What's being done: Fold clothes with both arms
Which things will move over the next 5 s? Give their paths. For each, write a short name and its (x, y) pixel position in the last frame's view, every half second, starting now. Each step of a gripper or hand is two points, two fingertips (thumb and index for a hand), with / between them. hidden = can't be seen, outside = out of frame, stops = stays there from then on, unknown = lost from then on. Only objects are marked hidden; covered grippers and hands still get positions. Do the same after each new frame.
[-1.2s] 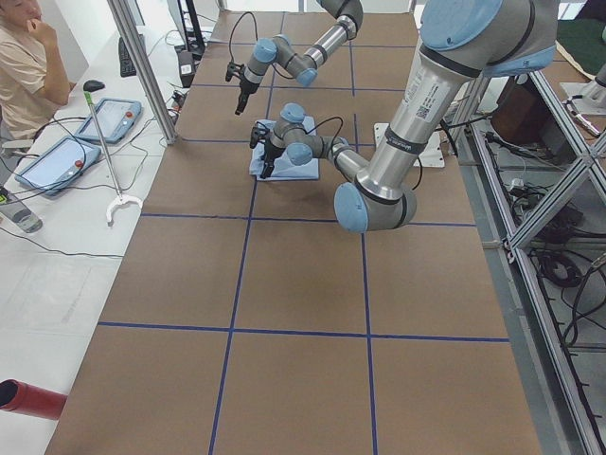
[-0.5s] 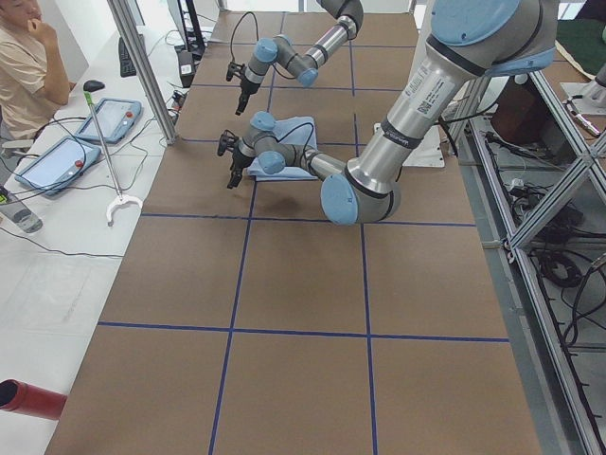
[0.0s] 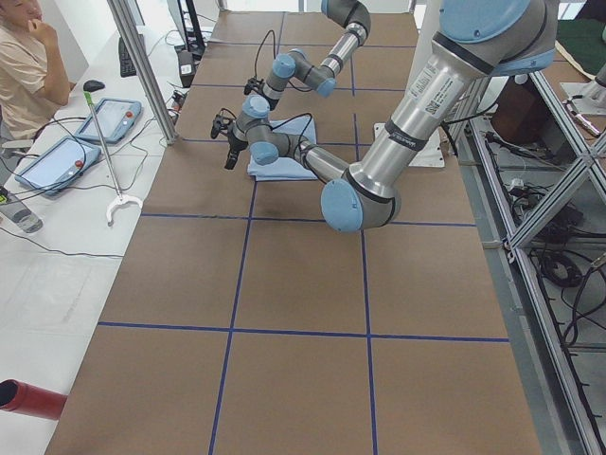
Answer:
human hand: (28, 27)/(30, 20) (28, 27)/(30, 20) (28, 27)/(30, 20) (24, 26)/(25, 18) (18, 25)/(18, 15) (16, 24)/(15, 13) (21, 24)/(21, 13) (25, 24)/(24, 13) (31, 24)/(31, 14) (41, 25)/(44, 17) (52, 33)/(58, 28)
robot's left gripper: (227, 168)/(233, 149) (228, 168)/(234, 149) (229, 171)/(234, 152) (230, 172)/(235, 153) (230, 172)/(235, 153) (233, 170)/(239, 151) (229, 183)/(242, 166) (214, 231)/(235, 214) (236, 285)/(254, 261) (256, 334)/(270, 303) (270, 348)/(280, 315)
robot's right gripper: (254, 131)/(260, 120) (262, 134)/(265, 127) (262, 131)/(263, 129) (257, 125)/(257, 125) (253, 120)/(253, 120) (246, 113)/(250, 106) (254, 65)/(255, 54) (280, 21)/(278, 13) (306, 16)/(305, 8) (311, 10)/(313, 2) (311, 10)/(313, 2)

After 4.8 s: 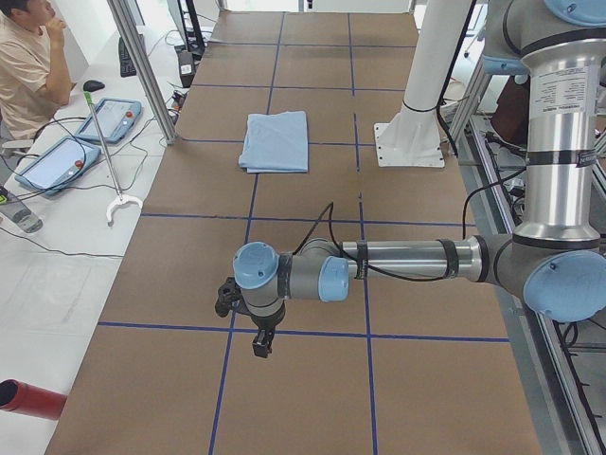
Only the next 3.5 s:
human hand: (47, 26)/(53, 19) (60, 44)/(66, 43) (72, 63)/(79, 67) (76, 78)/(83, 82) (80, 91)/(86, 95) stops
robot's left gripper: (267, 349)/(279, 316) (265, 337)/(276, 304) (260, 332)/(272, 299) (260, 333)/(273, 301) (260, 332)/(273, 300) (259, 331)/(273, 299) (260, 333)/(274, 301) (262, 336)/(275, 303)

